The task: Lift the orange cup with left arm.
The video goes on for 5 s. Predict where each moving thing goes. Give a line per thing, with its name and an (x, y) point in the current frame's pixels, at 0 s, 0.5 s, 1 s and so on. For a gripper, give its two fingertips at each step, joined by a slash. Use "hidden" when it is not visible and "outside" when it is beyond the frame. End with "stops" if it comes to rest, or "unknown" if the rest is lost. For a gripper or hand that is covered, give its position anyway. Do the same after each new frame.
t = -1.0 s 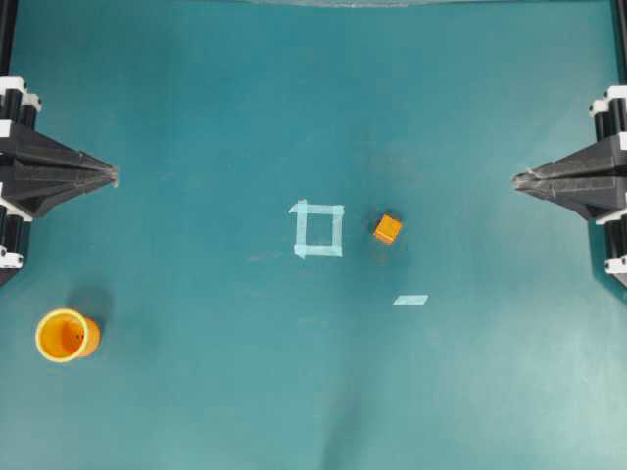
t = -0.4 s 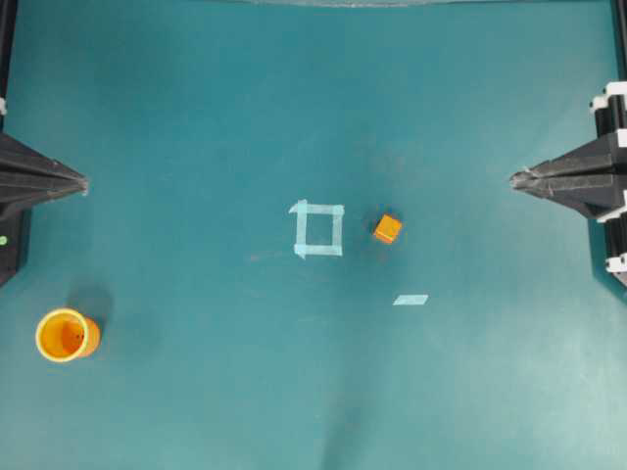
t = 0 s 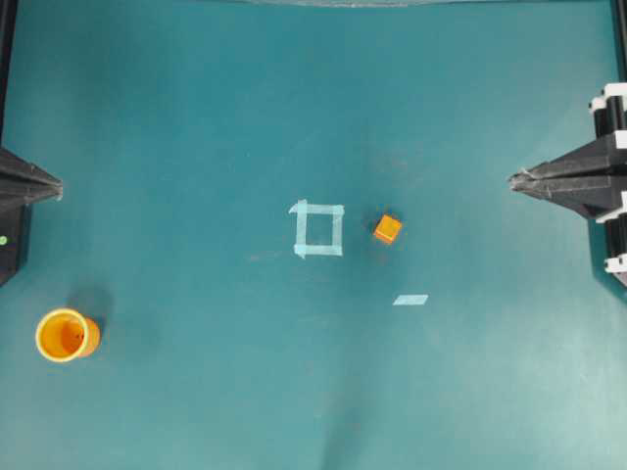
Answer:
left gripper: (62, 186)/(62, 192) (64, 175)/(54, 240) (57, 222)/(43, 281) (61, 257)/(47, 314) (61, 291)/(53, 346) (67, 302)/(65, 354) (72, 305)/(73, 356) (82, 312)/(86, 363) (81, 316)/(83, 366) (77, 320)/(77, 366) (77, 321)/(74, 365)
right gripper: (508, 178)/(508, 185) (508, 181)/(508, 187) (507, 181)/(507, 187) (506, 182)/(506, 188) (506, 182)/(506, 188) (506, 183)/(506, 189) (501, 185)/(501, 191) stops

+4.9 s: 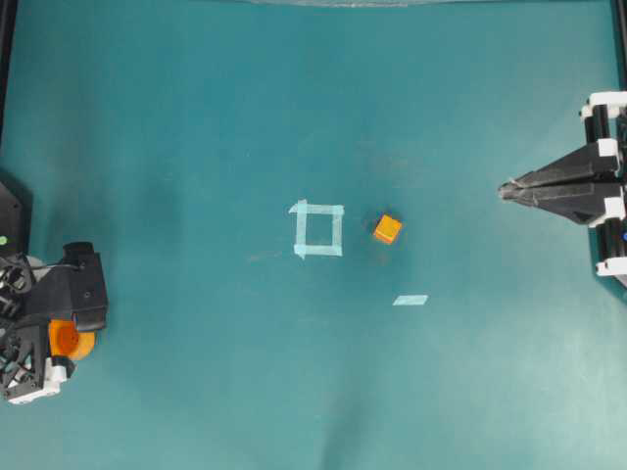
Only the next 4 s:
orange cup: (68, 337) (63, 334) (52, 329) (37, 322) (47, 309) (45, 296) (36, 291) (28, 288) (26, 288)
left gripper: (78, 322)/(75, 366) (74, 319)/(69, 362) (64, 314)/(58, 355) (50, 308)/(42, 348) (60, 294)/(52, 334) (59, 282)/(51, 322) (49, 275)/(41, 317) (38, 270)/(30, 314) (36, 270)/(28, 314)

